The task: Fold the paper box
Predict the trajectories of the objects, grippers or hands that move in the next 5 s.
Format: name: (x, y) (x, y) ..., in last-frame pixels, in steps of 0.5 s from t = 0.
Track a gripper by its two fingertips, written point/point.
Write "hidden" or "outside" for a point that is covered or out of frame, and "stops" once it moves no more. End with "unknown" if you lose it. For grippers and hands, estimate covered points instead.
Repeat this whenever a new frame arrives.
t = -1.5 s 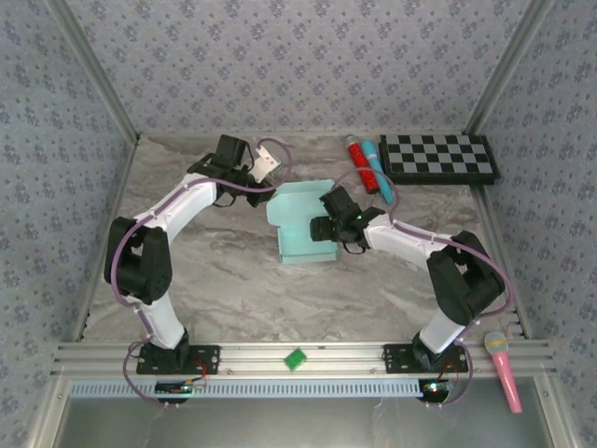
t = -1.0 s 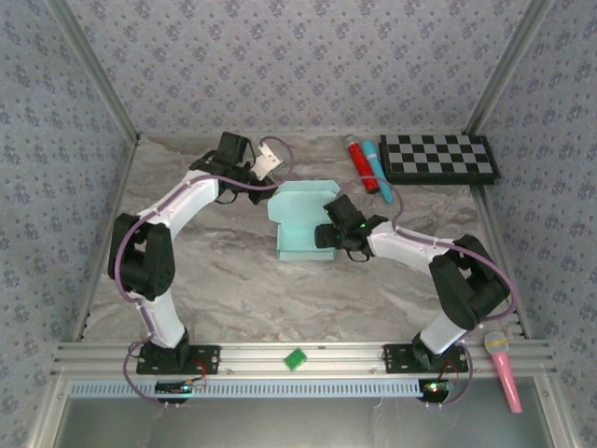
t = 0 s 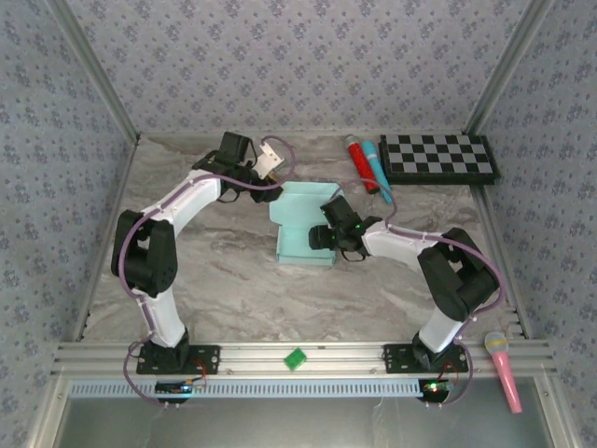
robot's left gripper: (274, 183)/(281, 191) (269, 176)/(281, 189) (254, 174)/(269, 187) (237, 196)/(256, 204) (194, 206)/(210, 205) (199, 193)/(212, 194) (202, 196)/(213, 198) (204, 197)/(213, 199) (205, 197)/(210, 198) (204, 197)/(206, 198) (202, 196)/(202, 196)
robot's right gripper: (316, 239)/(336, 238) (316, 239)/(337, 238) (322, 233)/(346, 230) (337, 227)/(360, 222) (343, 224)/(365, 220) (342, 227)/(364, 224) (340, 228)/(362, 225) (338, 229)/(360, 226) (336, 229)/(358, 226) stops

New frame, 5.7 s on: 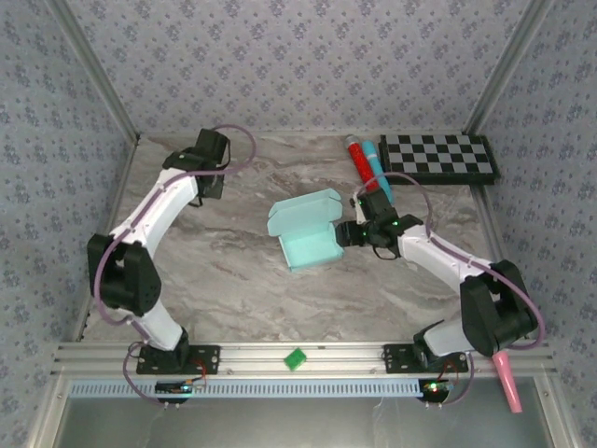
robot's left gripper: (199, 187)/(199, 187) (210, 193)/(210, 193) (249, 205)/(249, 205) (283, 224)/(283, 224) (289, 234)/(289, 235) (293, 240)/(294, 240) (299, 238)/(302, 239) (294, 235)/(300, 240) (269, 212)/(281, 220) (227, 209)/(247, 215) (241, 215)/(259, 220)
robot's right gripper: (342, 235)/(362, 232) (351, 243)/(365, 243) (337, 245)/(350, 245) (333, 246)/(346, 245) (339, 239)/(353, 239) (343, 240)/(357, 240) (344, 239)/(359, 240) (345, 240)/(360, 240) (345, 232)/(361, 231) (336, 213)/(355, 207) (328, 211)/(347, 203)

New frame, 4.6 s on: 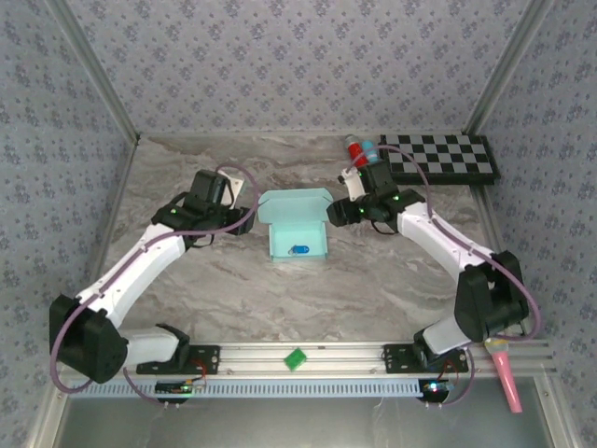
mint green paper box: (298, 223) (298, 223) (298, 223) (298, 223) (298, 223) (297, 224) (296, 225) (297, 221) (296, 215) (296, 209) (295, 201)
small blue key tag: (299, 249) (299, 249) (299, 249) (299, 249) (299, 249) (298, 250) (298, 250) (298, 248) (298, 243) (299, 237) (296, 229)
robot's left gripper: (228, 211)/(248, 217) (243, 216)/(261, 221) (252, 208)/(268, 212) (257, 206)/(270, 210) (259, 207)/(271, 210) (260, 207)/(270, 209) (259, 207)/(269, 209) (259, 211)/(266, 213) (261, 211)/(264, 211) (263, 204)/(263, 204) (265, 187)/(265, 187)
robot's right gripper: (333, 213)/(352, 206) (328, 211)/(346, 203) (326, 211)/(341, 205) (325, 211)/(339, 205) (326, 211)/(336, 207) (325, 211)/(333, 208) (326, 210)/(332, 207) (325, 210)/(333, 206) (327, 207)/(330, 206) (325, 196)/(327, 195) (325, 186)/(327, 186)

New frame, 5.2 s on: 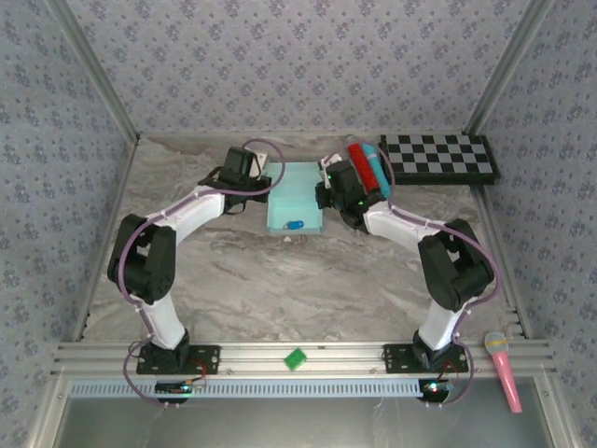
mint green paper box: (294, 198) (292, 196) (292, 196) (291, 200) (290, 205) (289, 209) (289, 208) (289, 207) (288, 208) (286, 212) (285, 214)
robot's left gripper: (264, 186)/(265, 186) (264, 184)/(265, 184) (263, 185)/(264, 185) (262, 188)/(263, 188) (261, 196)/(264, 196) (261, 198)/(264, 199) (261, 199)/(264, 199) (261, 199)/(263, 199) (261, 199)/(263, 199) (259, 204)/(260, 204) (256, 210)/(258, 210)
robot's right gripper: (324, 185)/(326, 185) (320, 186)/(322, 186) (319, 186)/(321, 185) (318, 189)/(320, 189) (316, 196)/(320, 195) (314, 200)/(319, 199) (311, 199)/(318, 198) (309, 198)/(316, 197) (309, 199)/(314, 198) (307, 205)/(312, 205) (306, 216)/(312, 215)

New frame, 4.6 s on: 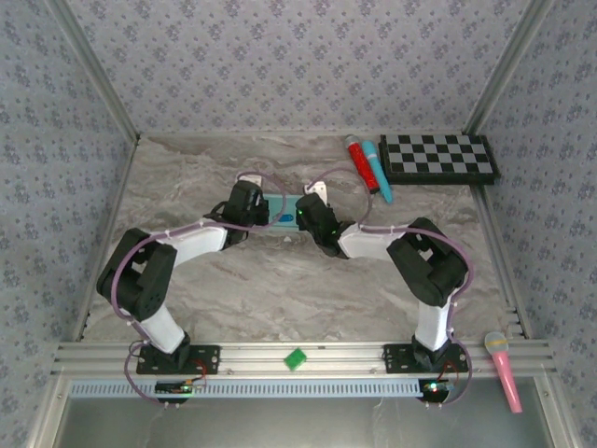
robot's left gripper: (258, 204)/(260, 205) (257, 210)/(259, 210) (255, 216)/(258, 216) (254, 216)/(258, 216) (246, 217)/(260, 218) (234, 226)/(250, 228) (201, 217)/(218, 215) (221, 176)/(238, 173) (247, 194)/(261, 193) (248, 200)/(262, 199) (250, 213)/(263, 212)
robot's right gripper: (307, 207)/(312, 206) (306, 216)/(312, 216) (306, 220)/(316, 219) (304, 219)/(317, 217) (306, 224)/(323, 221) (315, 231)/(336, 228) (339, 227)/(360, 226) (326, 185)/(346, 187) (304, 194)/(322, 195) (303, 205)/(320, 205) (304, 213)/(319, 214)

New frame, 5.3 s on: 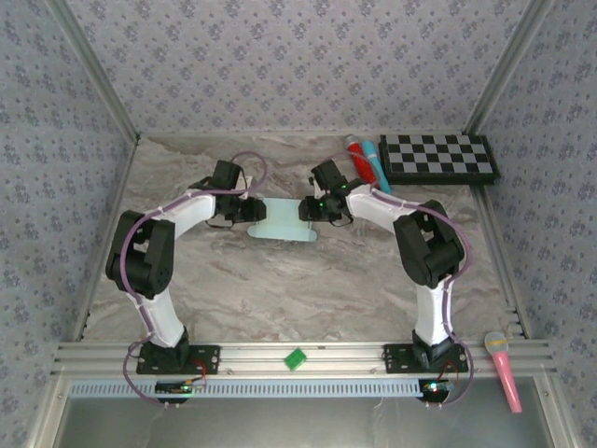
mint green paper box: (283, 219) (284, 219) (284, 224) (284, 224) (284, 224) (284, 225) (284, 227) (289, 233) (295, 236) stops
robot's left gripper: (252, 217)/(263, 215) (257, 223)/(264, 221) (256, 237)/(263, 236) (246, 241)/(260, 238) (239, 204)/(257, 205) (257, 202)/(273, 204) (260, 214)/(275, 215) (260, 225)/(275, 224) (270, 234)/(286, 233) (268, 228)/(279, 227) (272, 230)/(280, 229)
robot's right gripper: (304, 215)/(317, 216) (303, 212)/(311, 212) (296, 210)/(305, 209) (297, 210)/(308, 208) (310, 200)/(323, 199) (329, 225)/(343, 224) (331, 233)/(346, 232) (325, 231)/(340, 231) (315, 234)/(332, 238) (310, 232)/(323, 239) (307, 232)/(316, 237)

